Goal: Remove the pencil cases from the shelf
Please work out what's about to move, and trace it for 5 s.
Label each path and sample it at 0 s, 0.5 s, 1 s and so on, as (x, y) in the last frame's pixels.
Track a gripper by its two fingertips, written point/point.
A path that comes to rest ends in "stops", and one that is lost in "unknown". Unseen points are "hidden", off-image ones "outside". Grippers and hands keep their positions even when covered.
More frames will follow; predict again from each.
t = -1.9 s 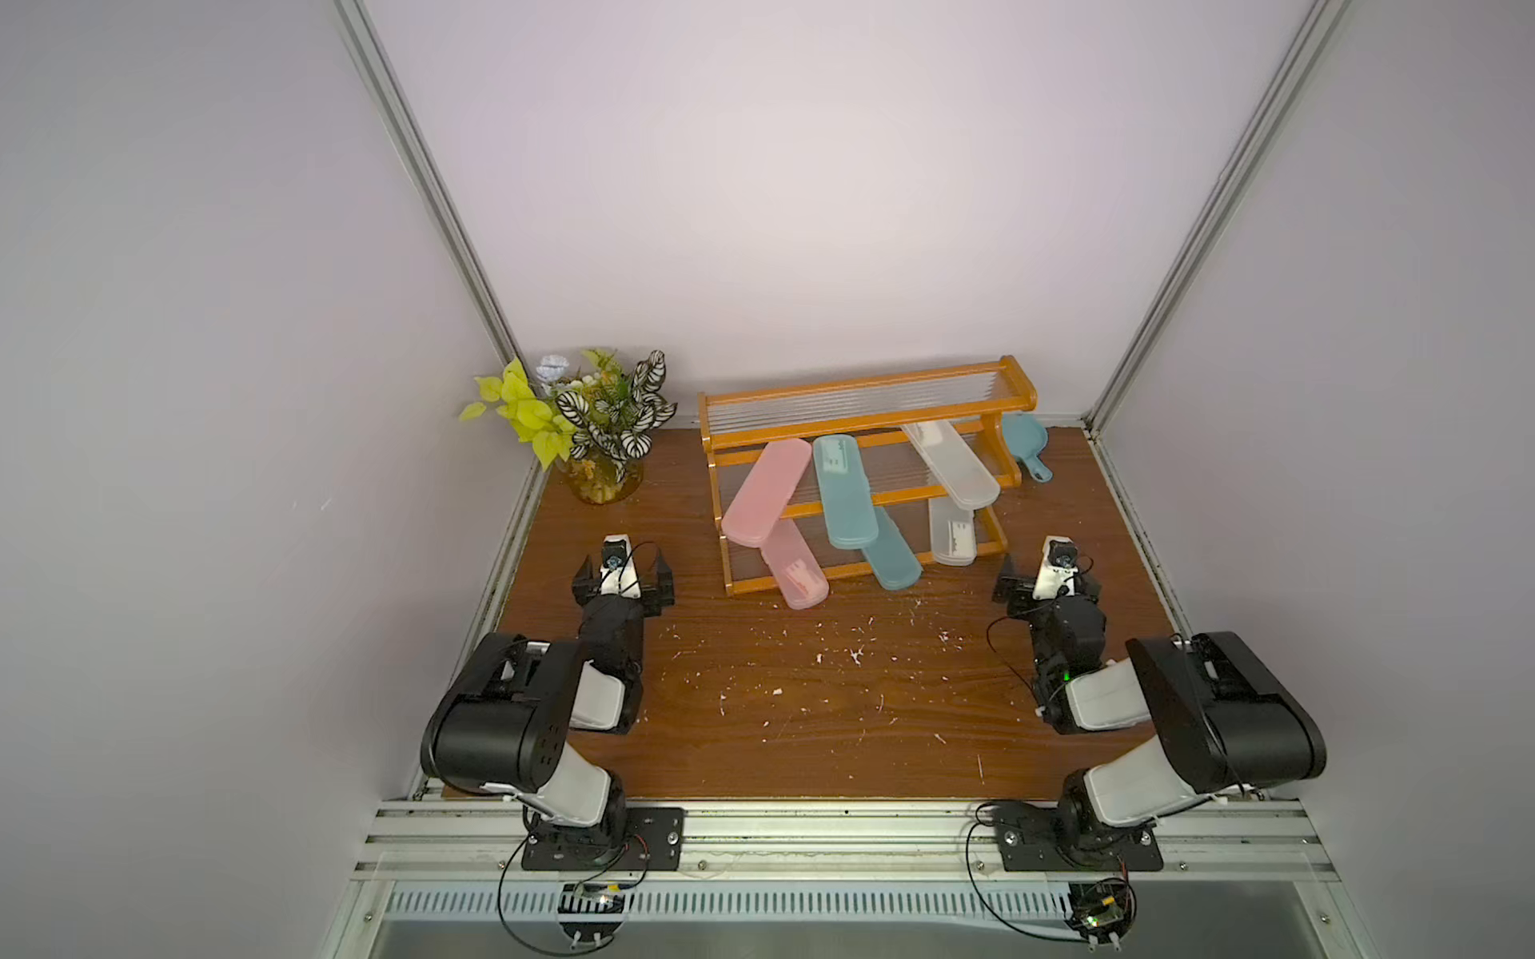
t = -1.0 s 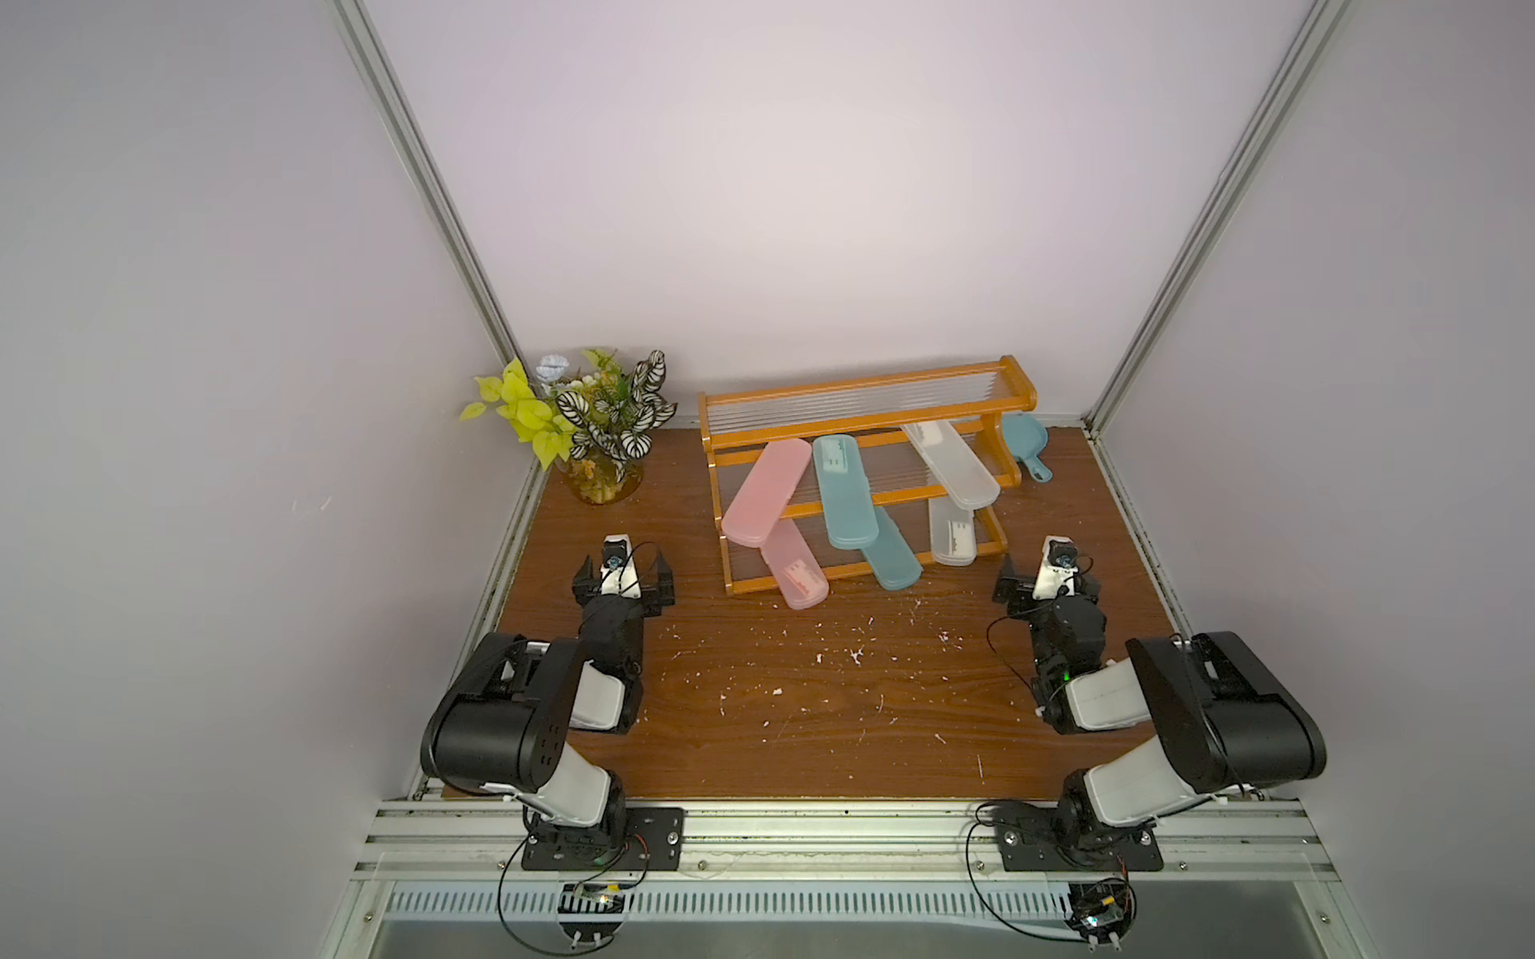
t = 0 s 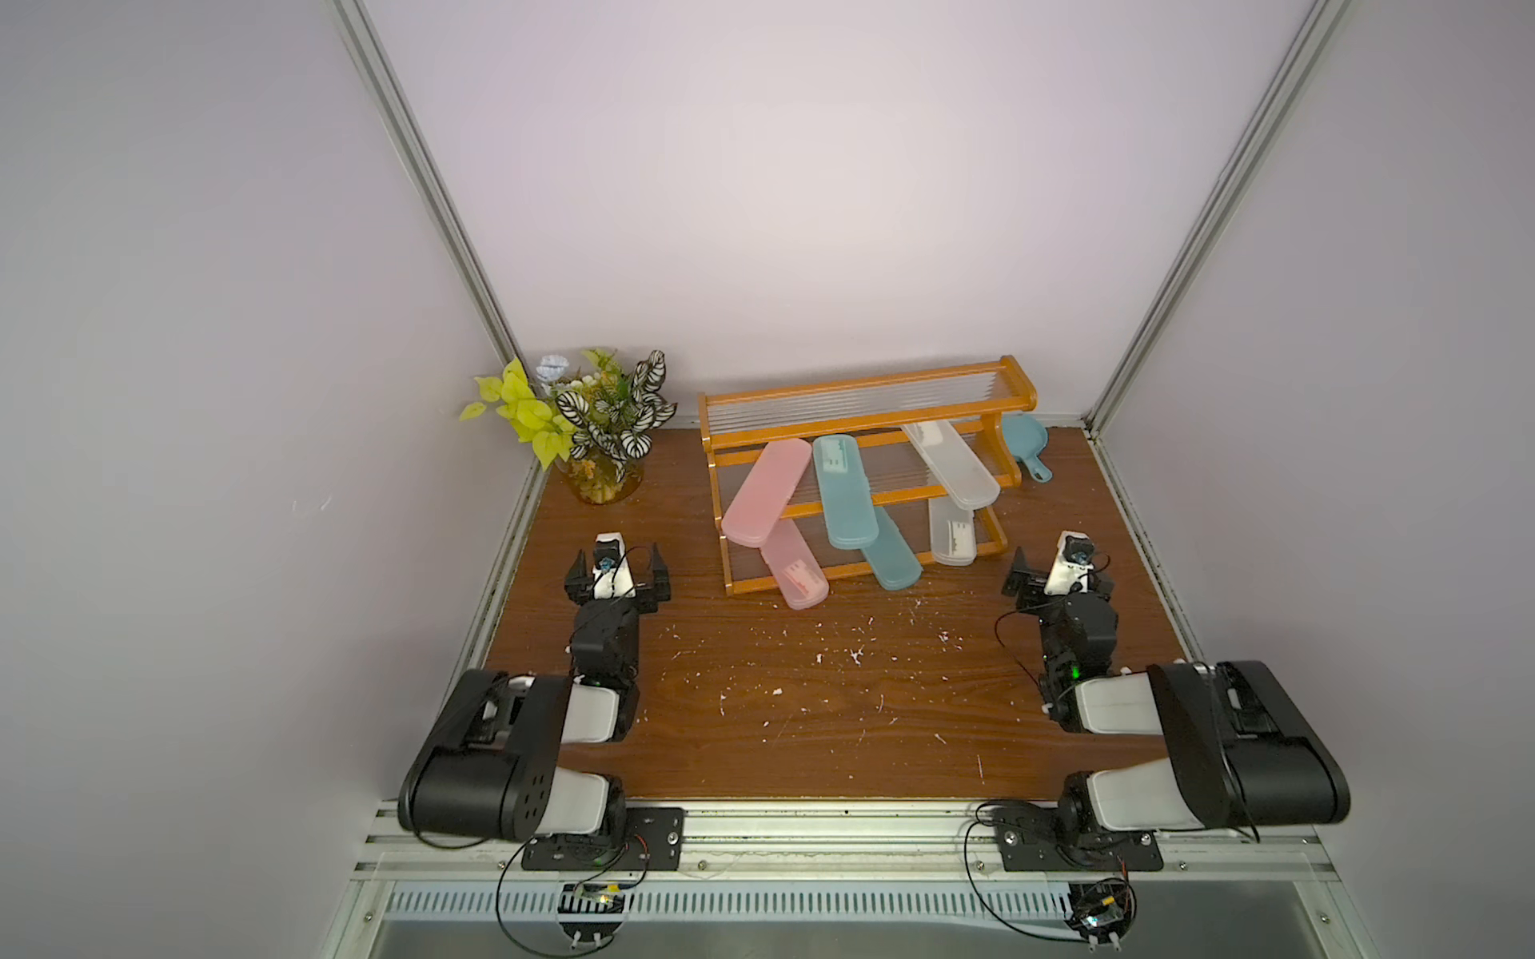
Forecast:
plain pink pencil case: (765, 491) (765, 491) (765, 491) (765, 491) (765, 491) (762, 480) (760, 462) stops
labelled pink pencil case: (789, 554) (789, 554) (789, 554) (789, 554) (789, 554) (785, 544) (778, 528) stops
robot's left gripper: (592, 550)/(653, 545) (588, 531)/(643, 511) (679, 579)/(712, 551) (722, 591)/(745, 563) (738, 603)/(757, 576) (752, 578)/(769, 552) (741, 557)/(756, 531) (731, 568)/(747, 541) (702, 543)/(723, 516) (703, 509)/(720, 476) (715, 508)/(723, 477)
robot's right gripper: (1021, 549)/(1082, 559) (1029, 533)/(1088, 550) (995, 551)/(1047, 567) (991, 559)/(1037, 579) (993, 557)/(1039, 578) (996, 554)/(1041, 576) (998, 556)/(1044, 579) (993, 549)/(1037, 570) (978, 554)/(1017, 573) (945, 563)/(980, 582) (944, 564)/(974, 580)

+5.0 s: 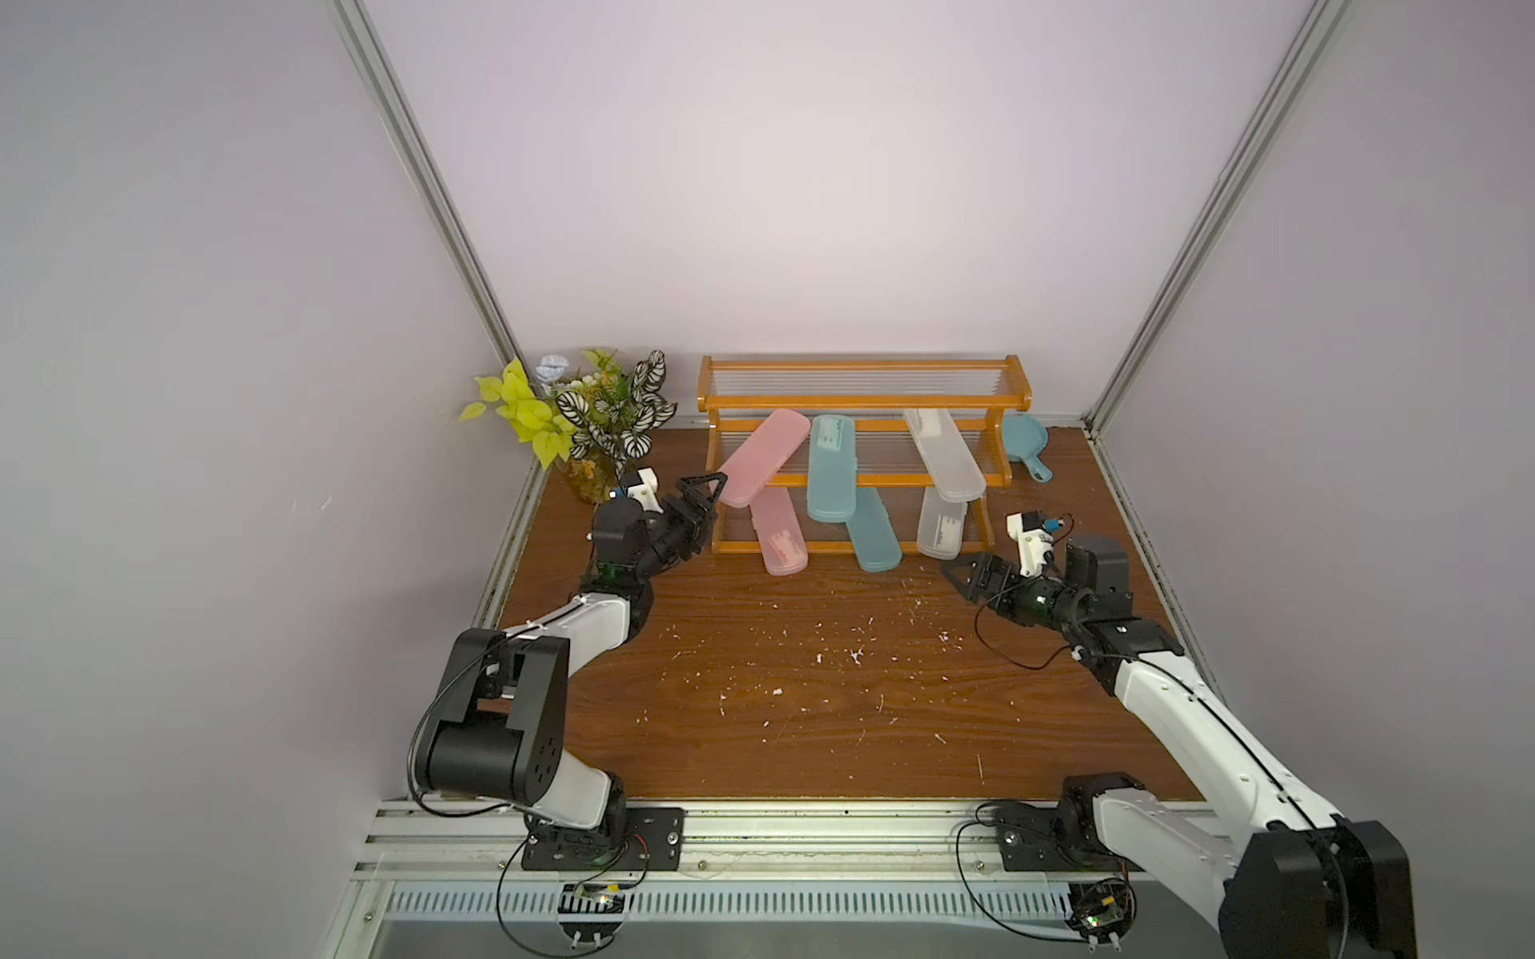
plain pink pencil case: (763, 458) (763, 458) (763, 458) (761, 457) (758, 459) (756, 472) (761, 491) (765, 507) (765, 511) (775, 525) (790, 590)
robot's left gripper: (716, 509)/(724, 478) (733, 501)/(738, 479) (736, 490)/(738, 479) (737, 484)/(738, 479) (732, 482)/(733, 478) (723, 507)/(723, 505) (723, 535)/(722, 533) (721, 558)/(719, 556) (721, 559)/(720, 557) (729, 575)/(715, 556) (664, 606)/(684, 569)
robot's right gripper: (944, 565)/(974, 581) (946, 578)/(974, 595) (947, 577)/(974, 593) (949, 574)/(974, 590) (949, 571)/(973, 586) (914, 557)/(929, 568) (840, 543)/(850, 552) (788, 525)/(796, 534) (775, 515)/(778, 521) (777, 521)/(779, 526) (800, 591)/(805, 595)

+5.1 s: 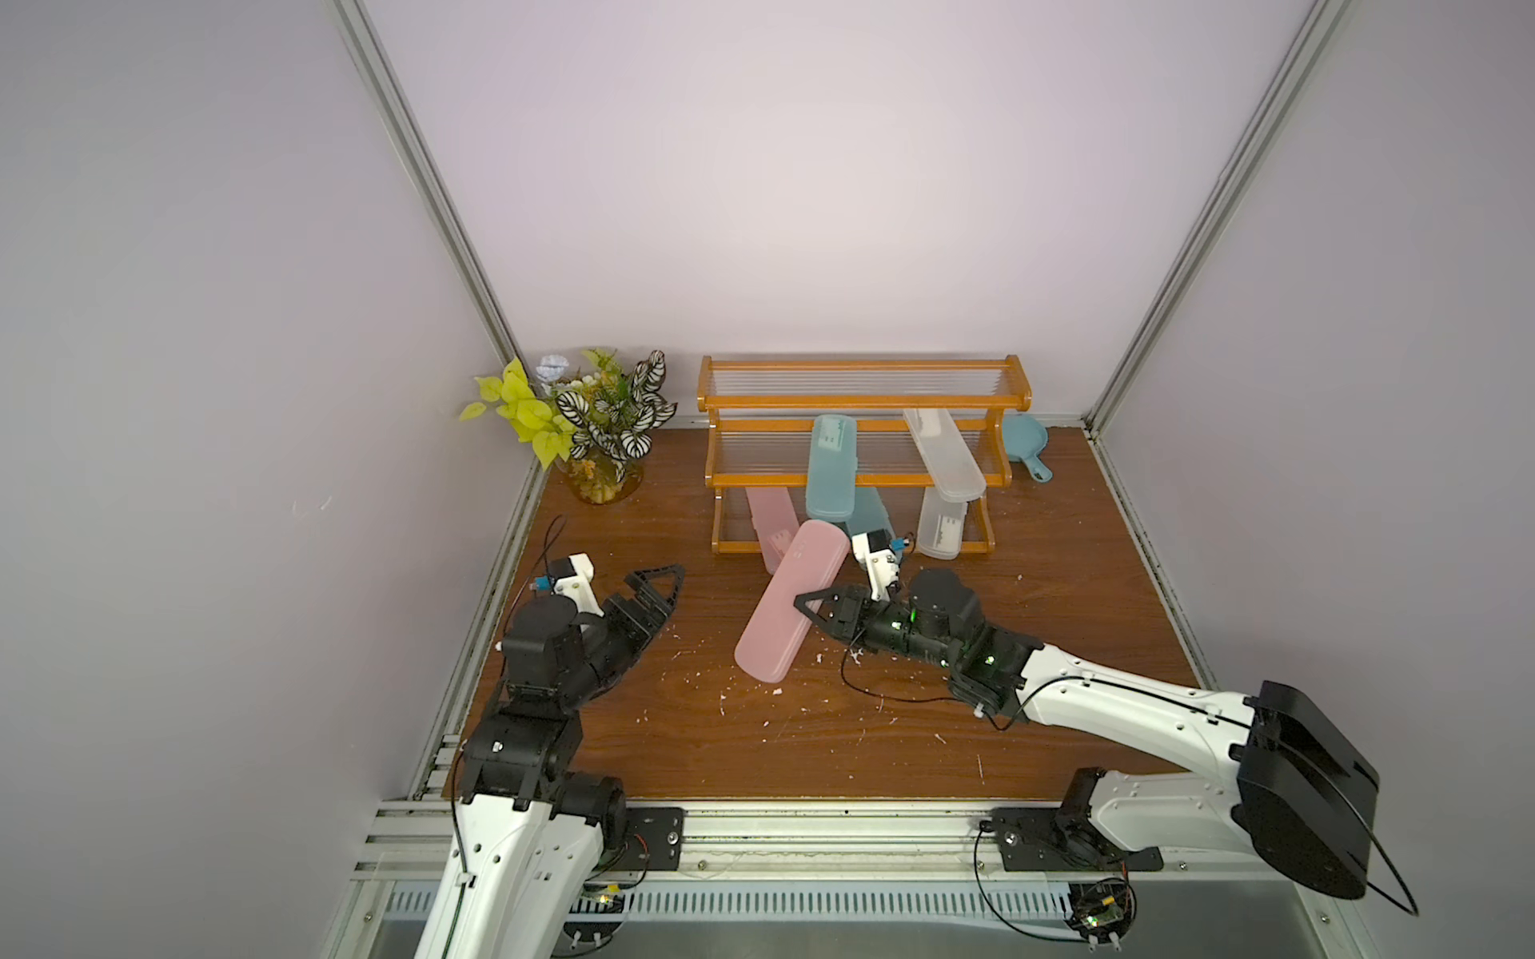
plain pink pencil case: (791, 599) (729, 657) (683, 658) (668, 664) (680, 657) stops
robot's left gripper: (656, 608)/(681, 569) (627, 601)/(665, 565) (627, 609)/(665, 574) (626, 613)/(664, 578) (626, 617)/(664, 581) (624, 618)/(661, 581) (649, 595)/(684, 564) (719, 547)/(744, 522) (766, 521)/(787, 493) (801, 512)/(820, 486) (823, 505)/(833, 488)
robot's right gripper: (797, 602)/(802, 605) (735, 654)/(742, 657) (684, 653)/(691, 657) (673, 656)/(679, 660) (686, 650)/(693, 655) (692, 645)/(706, 654) (734, 639)/(757, 652) (823, 611)/(855, 630) (880, 588)/(910, 607) (900, 574)/(933, 592) (909, 574)/(945, 592)

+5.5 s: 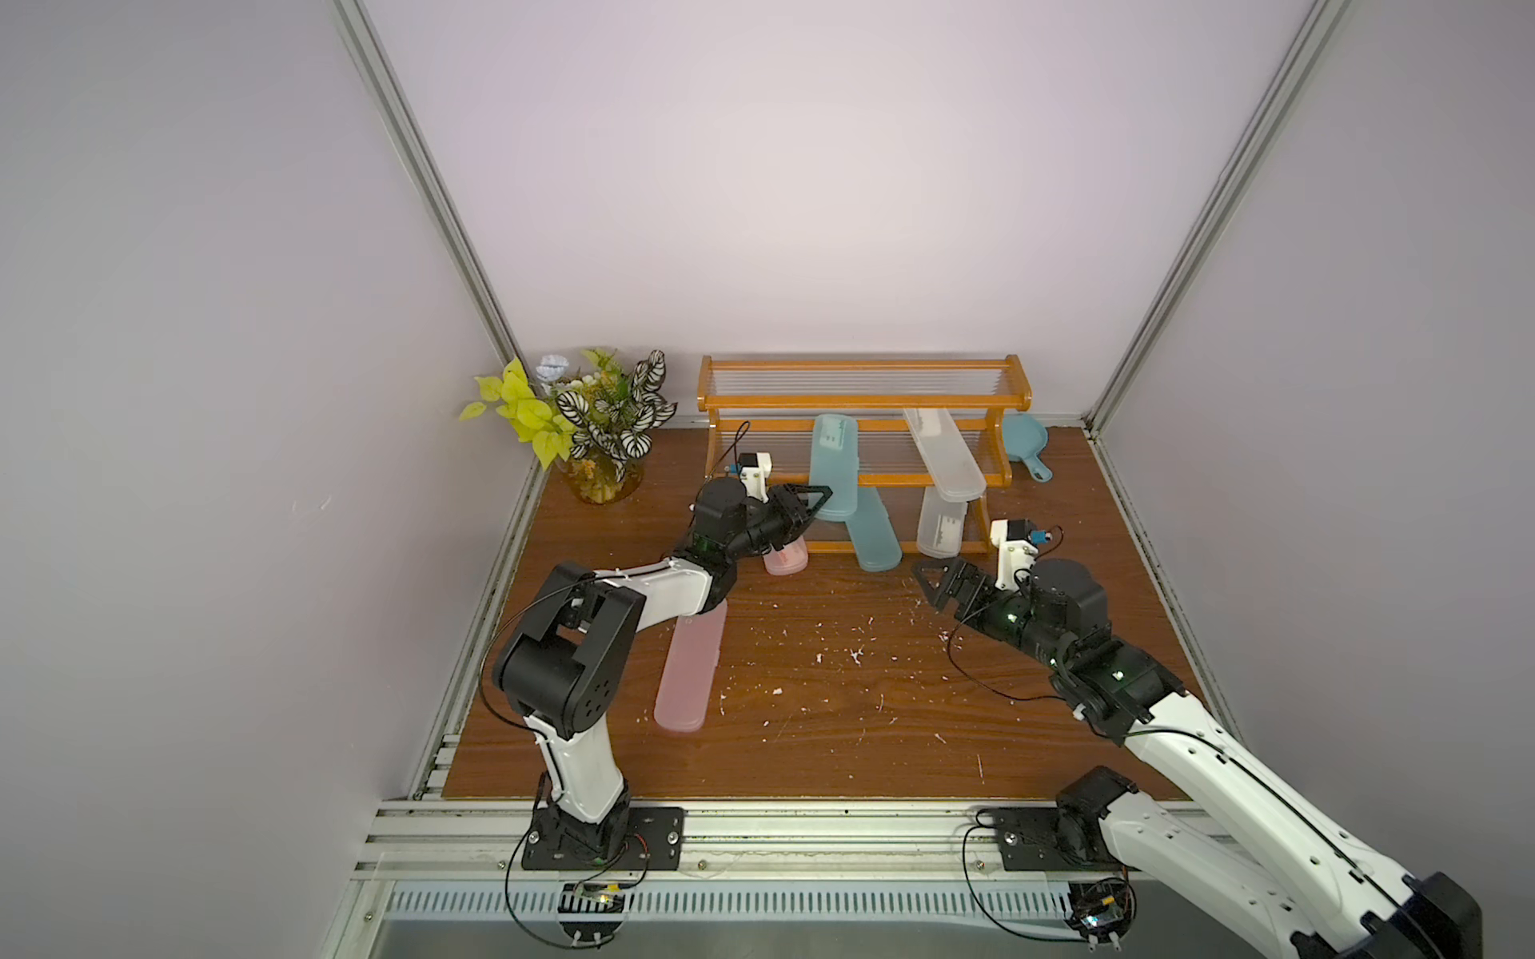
labelled teal pencil case: (832, 468) (836, 468) (839, 486) (843, 511) (845, 513) (859, 521) (854, 539) (832, 610) (802, 652) (767, 659) (754, 658)
robot's left gripper: (827, 501)/(832, 493) (829, 498)/(831, 494) (822, 521)/(823, 519) (816, 552)/(816, 549) (816, 557)/(815, 554) (828, 561)/(826, 558) (825, 569)/(821, 554) (751, 572)/(772, 549) (692, 600)/(725, 571) (679, 613)/(714, 582) (677, 616)/(715, 586)
robot's right gripper: (916, 564)/(950, 584) (914, 558)/(946, 576) (887, 541)/(902, 556) (876, 533)/(882, 546) (866, 518)/(868, 529) (863, 510)/(863, 517) (865, 526)/(865, 531) (843, 608)/(846, 612) (802, 652)/(807, 656) (765, 650)/(771, 654) (746, 646)/(751, 651)

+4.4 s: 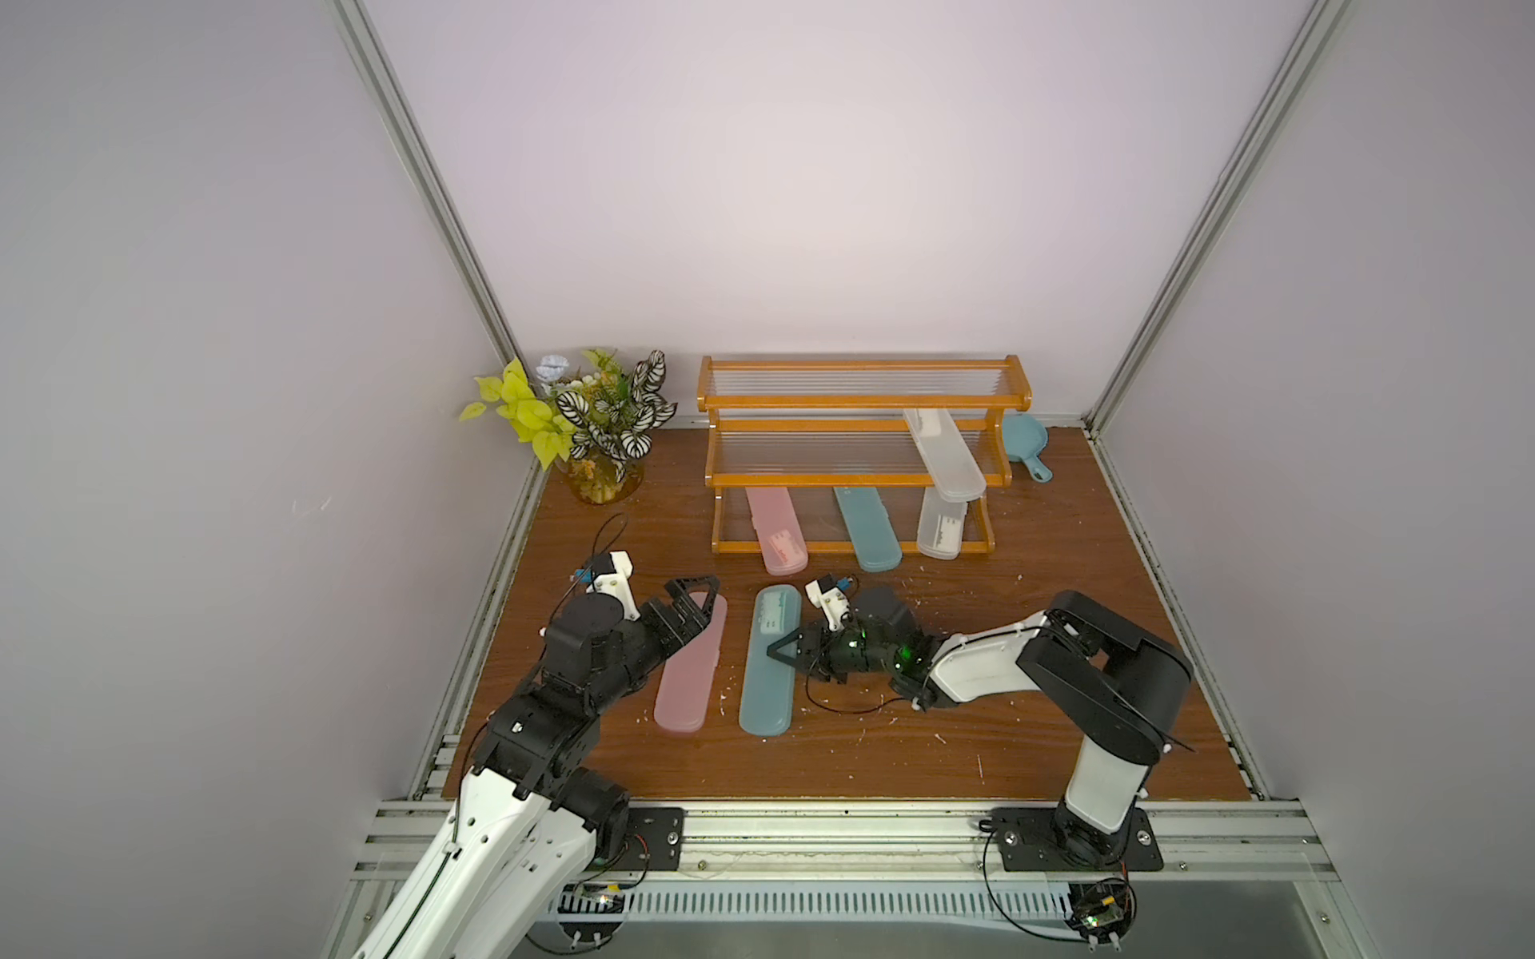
robot's left gripper: (680, 611)/(715, 580) (678, 616)/(714, 585) (677, 615)/(715, 586) (681, 608)/(720, 580) (706, 581)/(744, 556) (761, 557)/(798, 537) (779, 545)/(816, 525) (779, 544)/(815, 523) (775, 545)/(810, 525) (766, 548)/(802, 526) (755, 555)/(792, 534)
robot's right gripper: (770, 651)/(776, 655) (747, 647)/(753, 651) (740, 643)/(752, 652) (750, 634)/(770, 649) (818, 598)/(849, 619) (931, 550)/(962, 578) (978, 526)/(994, 557) (978, 489)/(986, 517) (976, 473)/(986, 501) (982, 470)/(1017, 486) (965, 450)/(1003, 459)

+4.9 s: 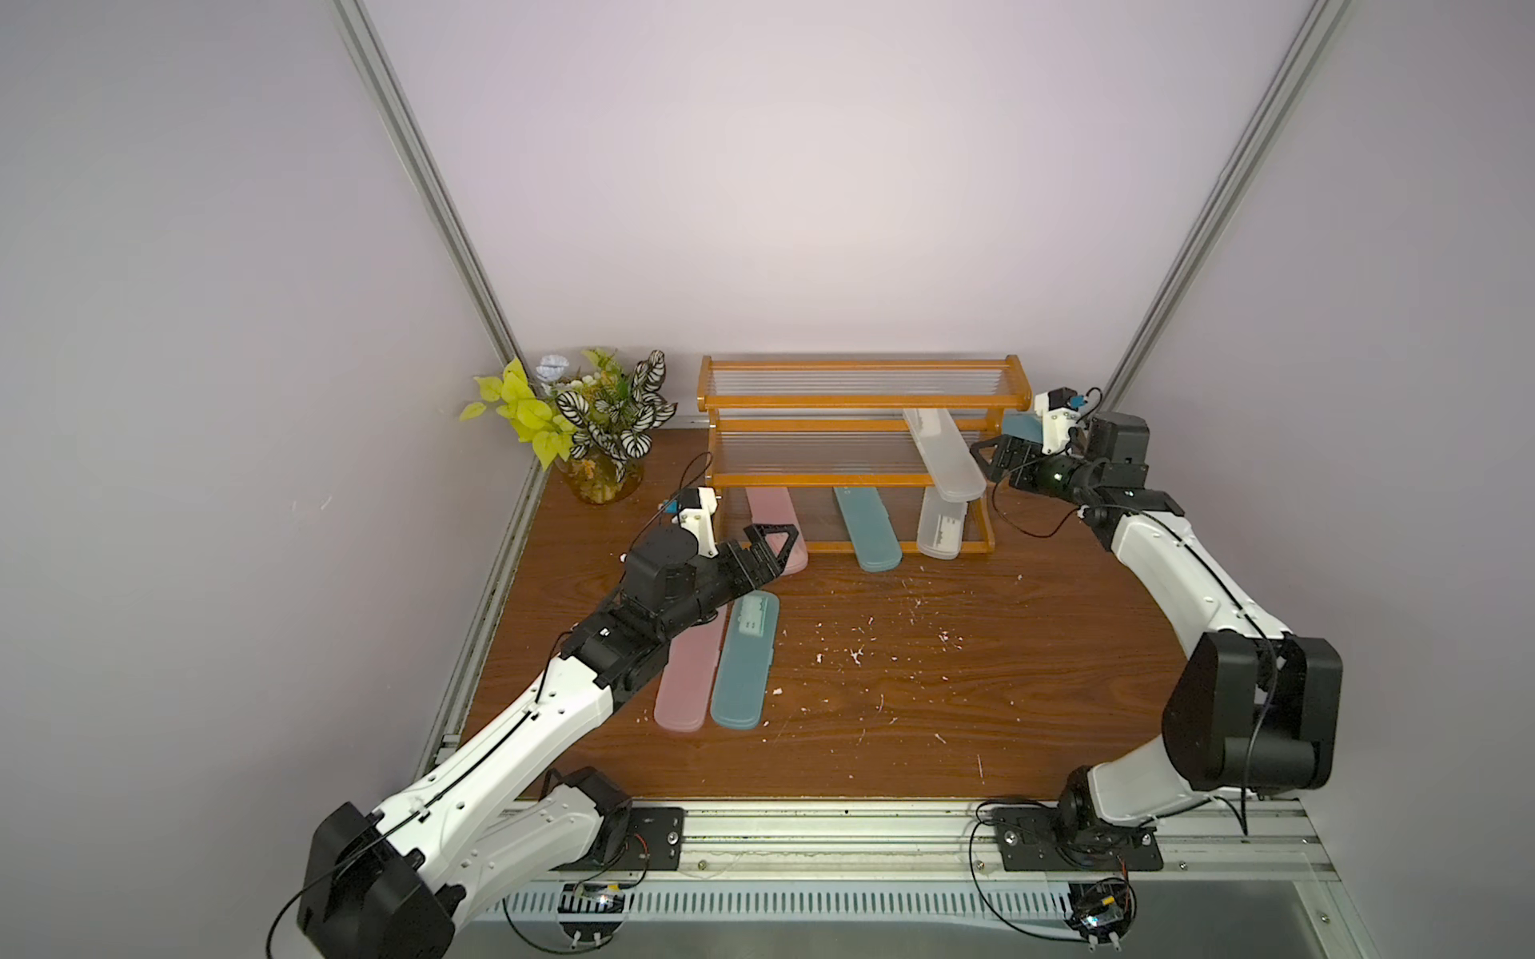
frosted clear pencil case: (943, 453) (943, 453) (943, 453) (943, 453) (935, 459) (928, 484) (903, 553) (860, 621) (832, 646) (817, 654) (799, 658)
robot's left gripper: (758, 552)/(795, 531) (744, 557)/(781, 535) (736, 558)/(772, 535) (731, 561)/(767, 537) (728, 563)/(764, 540) (719, 567)/(756, 544) (701, 586)/(740, 565) (681, 610)/(722, 591) stops
robot's right gripper: (974, 446)/(1012, 456) (940, 466)/(982, 471) (931, 464)/(980, 462) (929, 472)/(975, 466) (925, 474)/(967, 468) (928, 510)/(973, 504) (899, 593)/(943, 586) (855, 669)/(900, 658) (828, 689)/(873, 677) (818, 699)/(861, 685) (784, 697)/(835, 681)

